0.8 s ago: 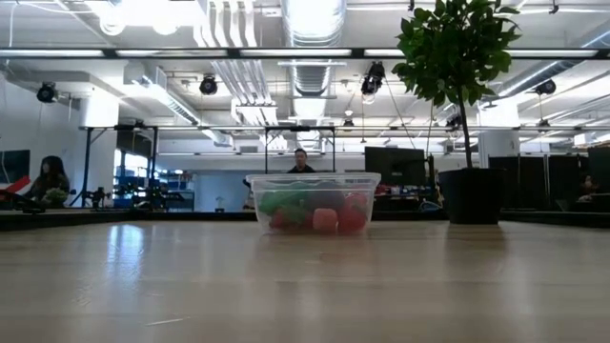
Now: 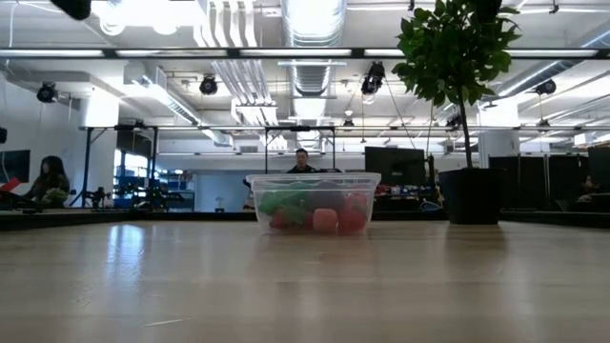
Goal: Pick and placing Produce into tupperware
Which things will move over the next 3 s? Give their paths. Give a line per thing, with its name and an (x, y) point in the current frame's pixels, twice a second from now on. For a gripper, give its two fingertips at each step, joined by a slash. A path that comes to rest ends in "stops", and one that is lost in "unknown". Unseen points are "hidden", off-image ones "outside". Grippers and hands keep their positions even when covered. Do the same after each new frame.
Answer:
robot's left gripper: outside (126, 12)/outside (155, 84)/(139, 46) (158, 114)/(148, 80) (159, 125)/(150, 92) (160, 131)/(151, 99) (160, 131)/(151, 100)
robot's right gripper: outside (431, 36)/(436, 63) (452, 97)/(458, 121) (470, 102)/(468, 126) stops

